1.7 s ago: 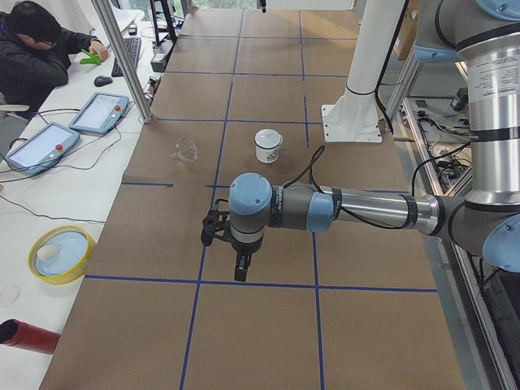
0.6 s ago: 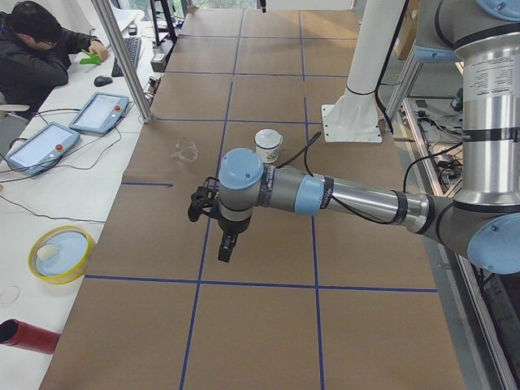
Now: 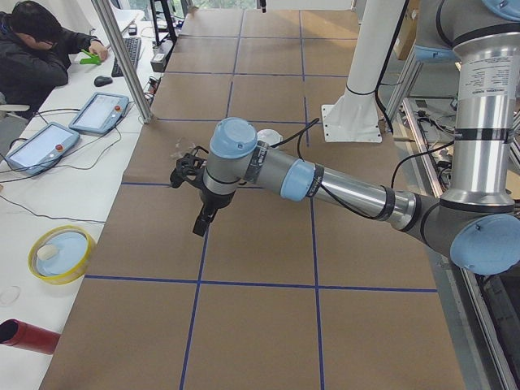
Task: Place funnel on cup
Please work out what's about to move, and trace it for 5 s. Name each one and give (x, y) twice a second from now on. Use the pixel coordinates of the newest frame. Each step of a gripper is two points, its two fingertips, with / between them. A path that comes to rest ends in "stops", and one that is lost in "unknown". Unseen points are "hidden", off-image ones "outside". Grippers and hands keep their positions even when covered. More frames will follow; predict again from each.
white round lid: (268, 138) hidden (268, 138) (268, 138) (268, 138) (268, 138) (268, 138) (267, 136) (264, 129) (263, 127) (267, 140)
black robot gripper: (197, 235)/(201, 232) (206, 201)/(209, 198) (227, 164)/(229, 162) (247, 146)/(250, 144) (264, 138)/(268, 135) (266, 138)/(270, 135) (268, 138)/(271, 135) (268, 135)/(271, 132) (266, 127)/(269, 124) (264, 125)/(268, 122) (267, 138)/(271, 135)

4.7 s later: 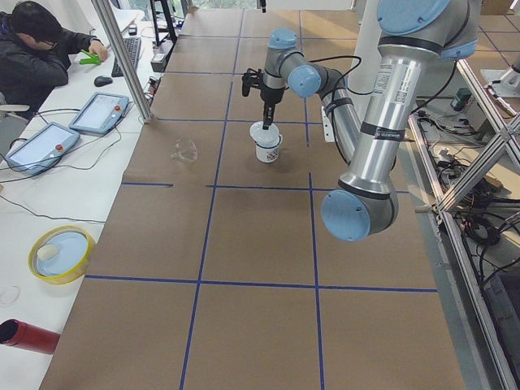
white round lid: (264, 132) (269, 148) (274, 164) (277, 174) stops
black robot gripper: (265, 129)/(268, 127) (270, 146)/(273, 144) (275, 163)/(278, 161) (278, 174)/(281, 171) (278, 176)/(281, 173) (264, 165)/(268, 163) (244, 149)/(250, 147) (223, 135)/(232, 134) (205, 139)/(214, 137) (191, 142)/(199, 140) (183, 143)/(190, 143)

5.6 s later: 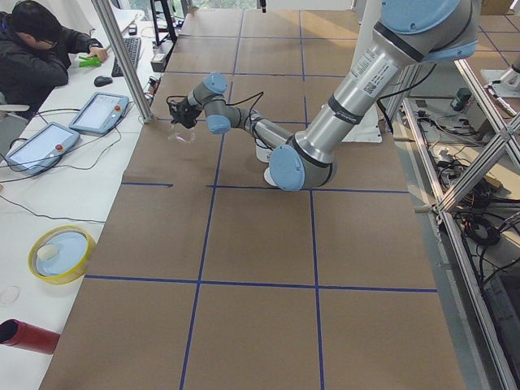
clear funnel: (183, 133) (204, 114) (226, 102) (250, 112) (275, 121) (273, 129) (270, 136) stops
black robot gripper: (173, 124)/(180, 126) (194, 105)/(201, 104) (217, 95)/(222, 91) (243, 105)/(247, 102) (269, 115)/(272, 113) (268, 123)/(272, 120) (267, 129)/(270, 126) (266, 130)/(270, 127) (264, 131)/(267, 128) (261, 133)/(264, 129) (246, 144)/(249, 141)

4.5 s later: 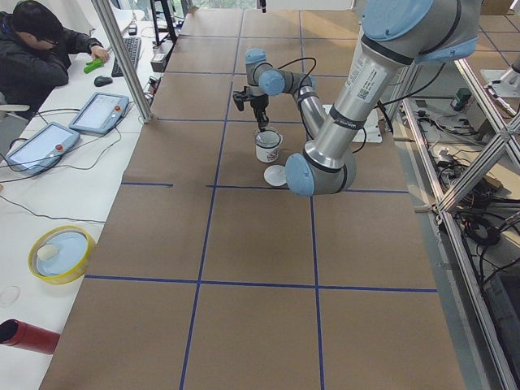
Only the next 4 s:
black robot gripper: (262, 132)/(265, 128) (247, 143)/(250, 140) (233, 154)/(236, 151) (222, 172)/(224, 169) (229, 238)/(231, 235) (235, 297)/(237, 293) (234, 293)/(236, 289) (233, 290)/(235, 286) (232, 288)/(234, 284)

